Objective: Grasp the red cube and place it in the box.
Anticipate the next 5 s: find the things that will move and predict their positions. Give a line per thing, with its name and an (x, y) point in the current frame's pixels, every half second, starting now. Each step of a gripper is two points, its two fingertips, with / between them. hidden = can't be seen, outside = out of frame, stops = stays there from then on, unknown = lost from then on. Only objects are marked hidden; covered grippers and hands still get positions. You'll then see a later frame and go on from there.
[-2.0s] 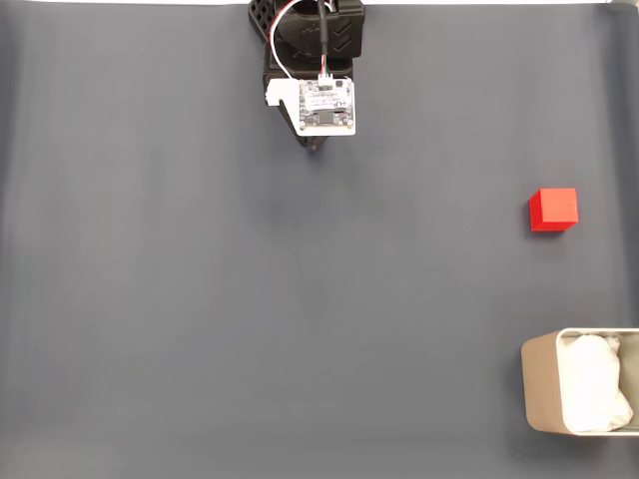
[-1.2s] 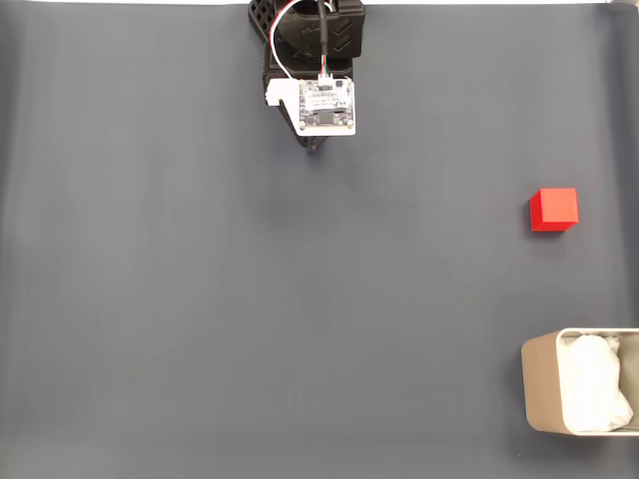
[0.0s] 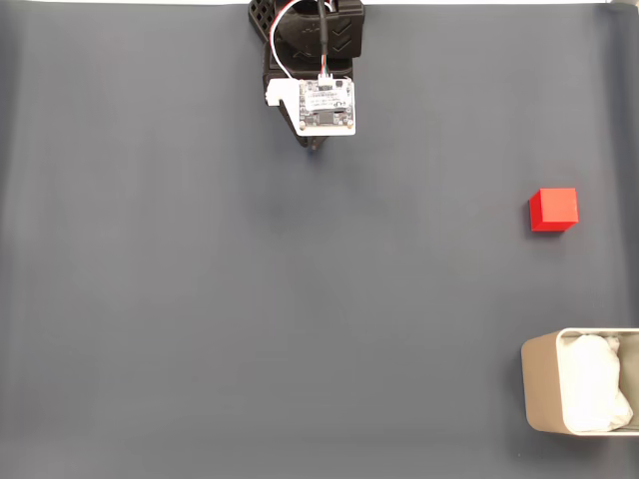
black gripper: (305, 146)/(315, 149) (307, 146)/(317, 149) (308, 164)/(319, 167) (308, 202)/(321, 203) (324, 197)/(339, 199) (399, 192)/(413, 190) (469, 162)/(484, 153) (509, 142)/(533, 120) (520, 154)/(554, 118) (515, 175)/(555, 131) (510, 196)/(556, 145)

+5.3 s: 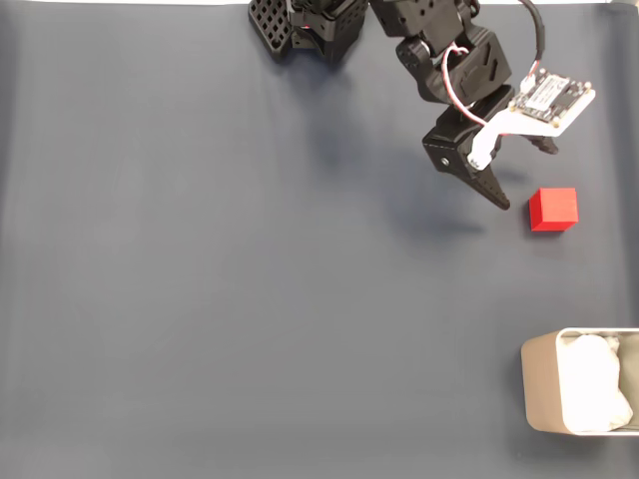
red cube: (553, 210) (553, 210) (553, 210) (553, 207) (552, 204) (551, 201) (550, 198) stops
black gripper: (507, 208)/(556, 152) (517, 221)/(567, 164) (534, 232)/(583, 173) (541, 230)/(589, 171) (546, 225)/(592, 166) (551, 219)/(595, 160) (549, 212)/(590, 153) (544, 209)/(583, 156) (546, 211)/(578, 170) (544, 213)/(566, 178) (542, 213)/(560, 180)

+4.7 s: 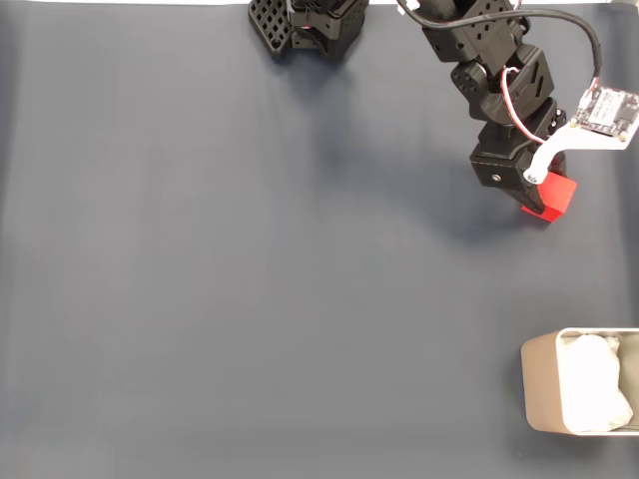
red cube: (549, 196) (547, 197) (548, 195) (566, 221) (587, 280) (594, 327) (607, 352) (608, 362) (611, 367) (614, 366) (578, 367)
black gripper: (542, 213)/(561, 180) (541, 213)/(559, 181) (541, 210)/(559, 178) (554, 237)/(582, 201) (570, 295)/(604, 255) (577, 341)/(613, 301) (592, 368)/(628, 327) (594, 377)/(630, 338) (598, 383)/(634, 344) (601, 383)/(637, 343) (597, 381)/(637, 334)

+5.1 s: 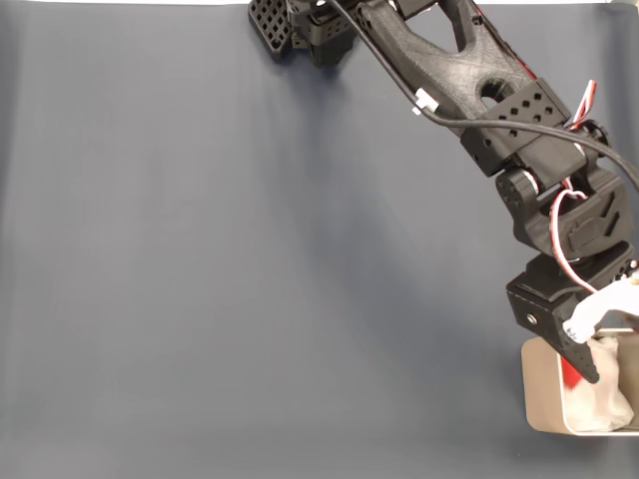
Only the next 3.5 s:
red cube: (569, 367) (572, 379) (575, 391) stops
black gripper: (596, 381)/(637, 332) (601, 383)/(637, 333) (607, 385)/(637, 334) (548, 377)/(573, 344) (445, 364)/(462, 359) (313, 219)/(326, 219) (303, 166)/(314, 170) (302, 147)/(312, 150)

